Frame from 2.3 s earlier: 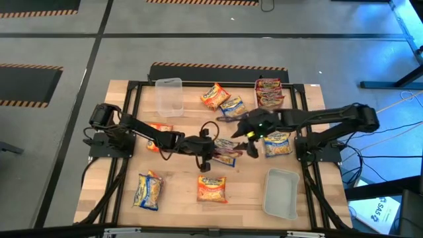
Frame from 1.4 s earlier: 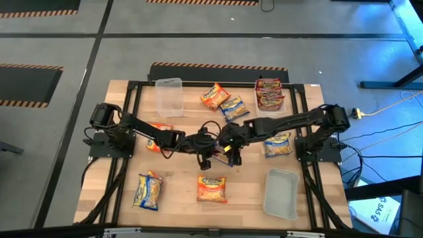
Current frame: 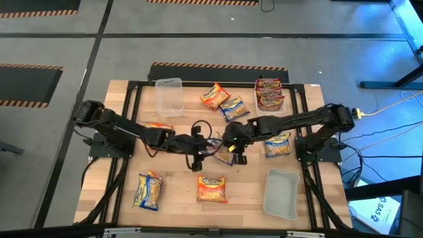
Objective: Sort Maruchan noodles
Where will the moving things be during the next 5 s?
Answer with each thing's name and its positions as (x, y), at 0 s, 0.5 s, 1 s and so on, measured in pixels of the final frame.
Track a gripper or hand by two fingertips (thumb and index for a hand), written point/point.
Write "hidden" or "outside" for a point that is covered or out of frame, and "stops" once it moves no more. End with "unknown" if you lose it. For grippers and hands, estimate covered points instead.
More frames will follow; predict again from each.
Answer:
dark red noodle packet: (221, 147) (250, 125) (267, 108) stops
robot's right gripper: (228, 149)/(228, 147) (250, 130)/(250, 127) (273, 113)/(273, 111) (270, 106)/(270, 104) (269, 106)/(269, 104) (272, 103)/(272, 101) (267, 107)/(268, 105) (265, 109)/(265, 107) (267, 110)/(268, 107) (269, 105)/(272, 99) (246, 126)/(247, 119)

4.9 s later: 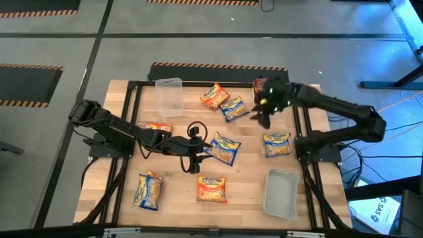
blue noodle packet: (223, 149) (223, 149) (223, 149) (223, 149) (224, 149) (224, 150) (224, 150) (224, 150) (221, 150) (217, 151) (213, 151)
robot's right gripper: (250, 120)/(251, 113) (234, 150)/(233, 141) (232, 159)/(232, 151) (235, 159)/(238, 149) (234, 156)/(238, 149) (228, 157)/(233, 151) (224, 155)/(228, 148) (226, 152)/(227, 149) (226, 150)/(226, 150) (219, 151)/(219, 151) (212, 153)/(212, 153)

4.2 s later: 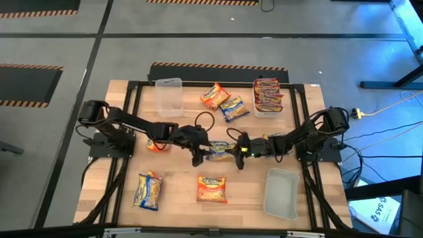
blue noodle packet: (219, 151) (216, 151) (212, 151) (206, 145) (196, 131) (187, 116) (181, 106) (174, 96) (168, 86) (164, 87) (160, 88)
robot's left gripper: (212, 146)/(213, 153) (213, 143)/(214, 155) (208, 148)/(209, 157) (207, 150)/(208, 154) (205, 148)/(205, 151) (184, 114)/(185, 118) (170, 88)/(171, 92) (169, 84)/(170, 87) (167, 85)/(168, 89) (163, 85)/(164, 88) (159, 85)/(159, 88)
robot's right gripper: (225, 150)/(225, 150) (216, 152)/(216, 152) (211, 153)/(211, 153) (210, 153)/(210, 152) (222, 160)/(222, 152) (219, 163)/(219, 154) stops

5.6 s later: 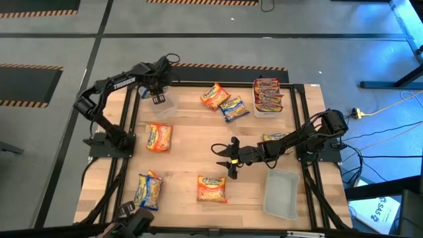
blue noodle packet: (234, 109) (234, 109) (234, 109) (234, 109) (234, 109) (234, 109) (234, 109) (232, 112) (228, 118) (222, 133) (216, 150)
robot's left gripper: (156, 88)/(157, 91) (164, 84)/(166, 87) (163, 88)/(164, 91) (155, 79)/(158, 85) (161, 77)/(163, 83) (185, 101)/(187, 106) (195, 137)/(196, 143) (195, 142)/(196, 148) stops
robot's right gripper: (216, 163)/(217, 155) (216, 163)/(217, 155) (216, 163)/(217, 155) (216, 164)/(217, 156) (216, 165)/(217, 157) (216, 163)/(217, 155) (220, 135)/(223, 127) (233, 112)/(238, 106) (232, 117)/(236, 112) (224, 140)/(227, 133) (222, 150)/(223, 142)

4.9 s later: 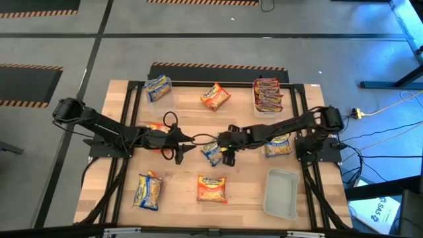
human hand: outside outside outside outside outside outside outside outside (30, 11)/(35, 12) outside (117, 13)/(119, 15)
robot's left gripper: (195, 140)/(197, 146) (203, 152)/(205, 158) (209, 157)/(210, 163) (206, 152)/(207, 158) (205, 152)/(207, 158) (205, 151)/(207, 157) (206, 151)/(207, 157) (204, 148)/(205, 154) (206, 142)/(207, 152) (212, 147)/(213, 158) (212, 148)/(212, 154)
robot's right gripper: (220, 151)/(222, 144) (226, 150)/(228, 144) (225, 147)/(229, 141) (220, 148)/(225, 142) (217, 150)/(221, 144) (215, 152)/(219, 146) (214, 152)/(216, 149) (216, 155)/(216, 151) (212, 157)/(212, 152) (208, 158)/(208, 153) (208, 157)/(208, 152)

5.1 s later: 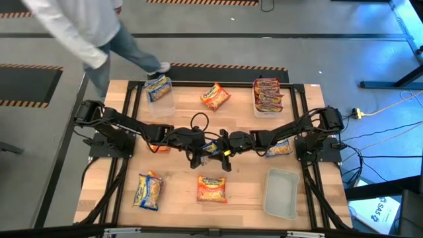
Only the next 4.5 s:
blue noodle packet: (209, 151) (198, 138) (174, 105) (162, 88) (160, 92) (159, 96) stops
human hand: (117, 13)/(119, 15) outside (186, 17)/(189, 19) (202, 22)/(206, 24) outside outside outside (216, 34)/(214, 42) (218, 40)/(216, 45) (228, 43)/(225, 47)
robot's left gripper: (212, 149)/(212, 153) (203, 143)/(203, 148) (173, 98)/(175, 103) (162, 84)/(163, 89) (164, 90)/(165, 94) (164, 93)/(165, 96) (162, 92)/(164, 97) (159, 87)/(162, 94) (168, 87)/(171, 94) (165, 93)/(169, 100)
robot's right gripper: (208, 158)/(208, 151) (220, 166)/(218, 153) (220, 163)/(220, 150) stops

